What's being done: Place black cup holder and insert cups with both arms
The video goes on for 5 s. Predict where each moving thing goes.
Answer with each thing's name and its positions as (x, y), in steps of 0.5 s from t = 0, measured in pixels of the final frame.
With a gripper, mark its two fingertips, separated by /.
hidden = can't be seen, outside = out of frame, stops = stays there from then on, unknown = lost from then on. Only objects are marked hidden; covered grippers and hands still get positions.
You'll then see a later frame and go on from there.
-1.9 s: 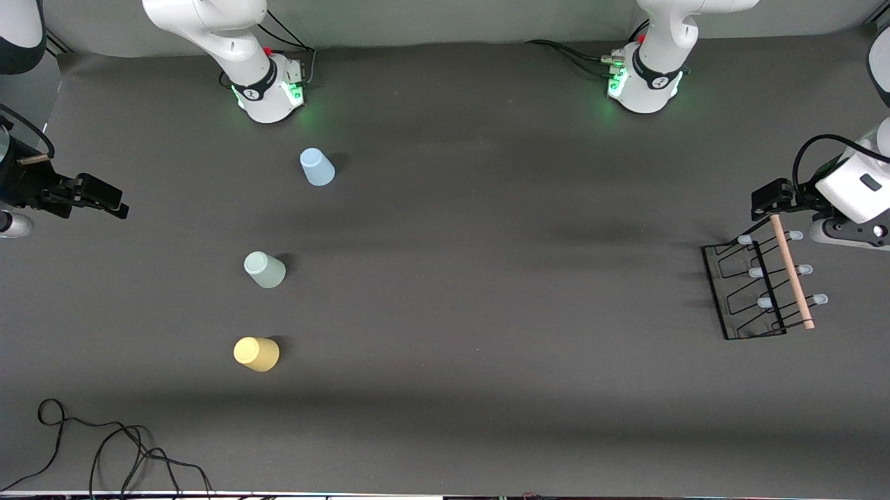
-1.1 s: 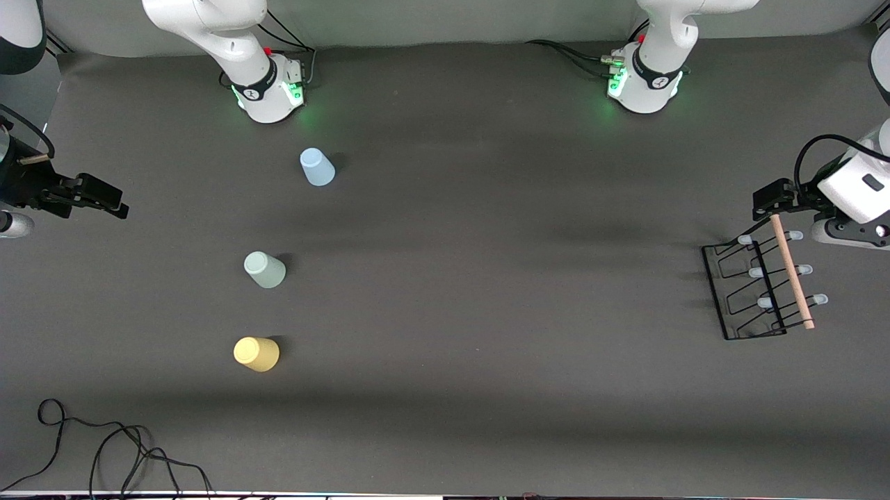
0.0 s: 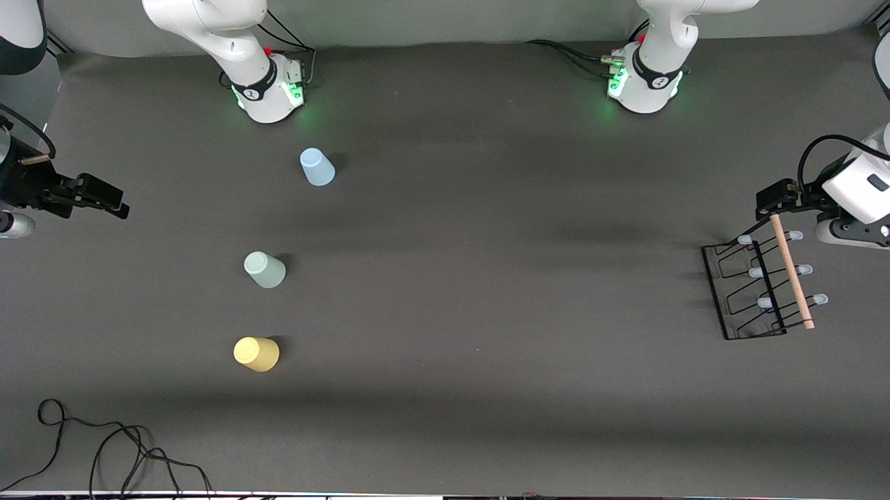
black wire cup holder with wooden handle: (762, 281) (762, 281) (762, 281) (762, 281) (762, 281) (763, 282) (736, 283) (633, 277) (556, 265) (497, 253) (437, 240)
robot's left gripper: (761, 216)/(818, 221) (788, 215)/(846, 219) (824, 224)/(879, 224) (806, 260)/(854, 259) (785, 278)/(823, 278) (787, 282)/(795, 283) (764, 282)/(773, 282) (651, 280)/(659, 279) (521, 253)/(528, 252) (438, 238)/(446, 238) (409, 232)/(420, 232)
robot's right gripper: (73, 213)/(125, 214) (73, 213)/(126, 214) (74, 214)/(127, 215) (80, 217)/(131, 218) (81, 218)/(133, 219) (82, 218)/(133, 219) (83, 219)/(134, 219) (85, 218)/(136, 219) (87, 218)/(138, 219) (155, 200)/(202, 198) (168, 205)/(212, 203)

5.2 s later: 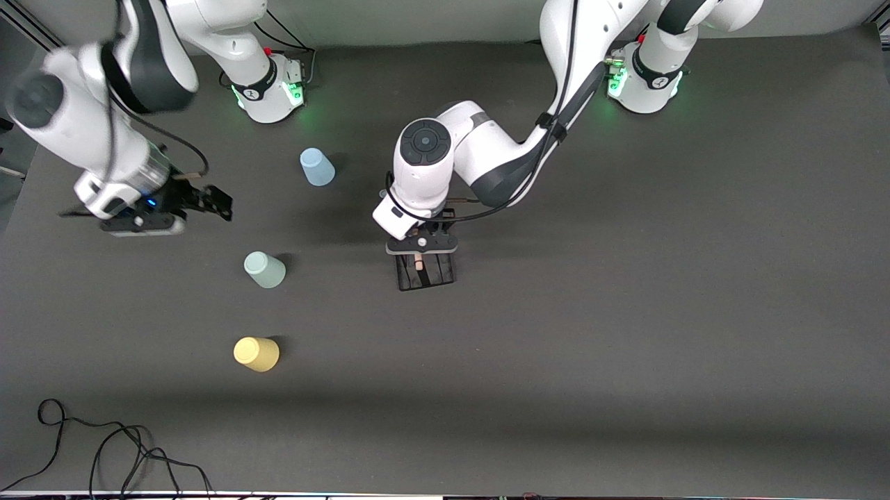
pale green cup: (264, 269) (264, 269) (263, 271) (263, 262) (272, 224) (281, 187) (348, 179) (379, 190) (390, 201) stops
robot's left gripper: (407, 236)/(427, 235) (493, 248)/(540, 243) (659, 227)/(714, 229) (734, 233)/(790, 232) (722, 225)/(778, 226) stops
robot's right gripper: (184, 218)/(227, 216) (226, 255)/(263, 254) (240, 262)/(273, 262) (236, 265)/(261, 265) (172, 217)/(204, 220) (265, 167)/(292, 183) (349, 153)/(370, 173) (373, 171)/(392, 190) (384, 187)/(400, 205) (374, 172)/(399, 201) (299, 185)/(336, 211)

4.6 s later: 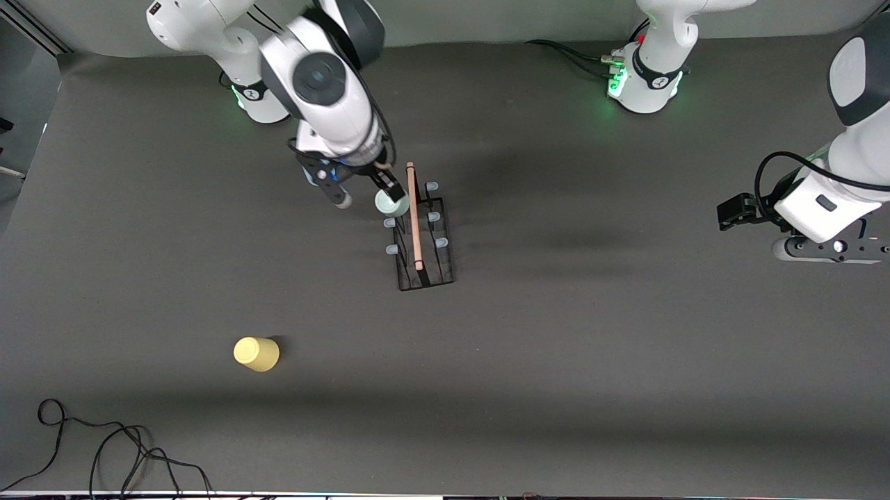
yellow cup: (256, 353) (256, 353) (256, 353) (256, 353) (256, 353) (255, 355) (235, 351) (215, 314) (269, 256) (339, 236) (361, 245)
robot's right gripper: (367, 165)/(394, 196) (269, 202)/(309, 224) (146, 286)/(196, 288) (176, 346)/(222, 343) (216, 355)/(257, 353) (232, 348)/(268, 346) (228, 358)/(255, 355) (170, 302)/(203, 298) (251, 242)/(281, 255) (356, 207)/(379, 229) (375, 228)/(395, 248)

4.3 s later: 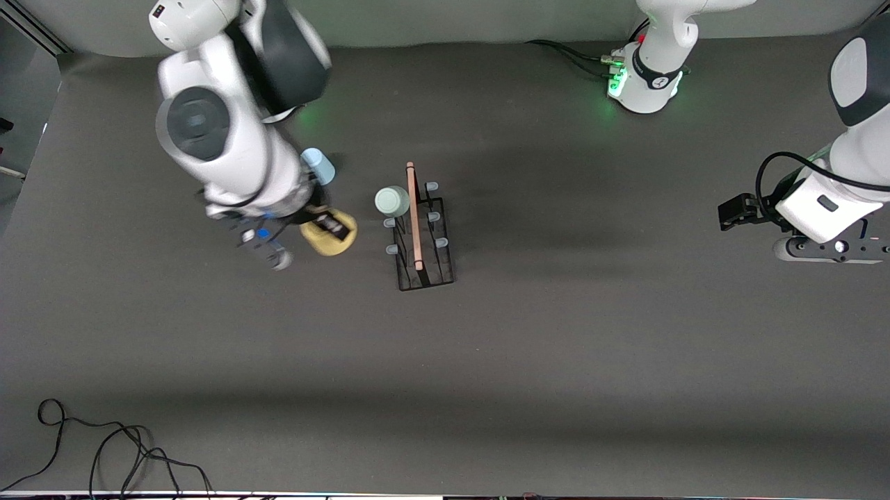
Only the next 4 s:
yellow cup: (328, 232) (350, 241) (372, 249) (393, 258) stops
robot's right gripper: (317, 213)/(343, 232) (373, 218)/(394, 238) (377, 234)/(396, 253) (386, 240)/(405, 260) (369, 226)/(397, 256) (298, 188)/(339, 215) (178, 193)/(226, 205) (89, 195)/(138, 194) (70, 200)/(123, 199)

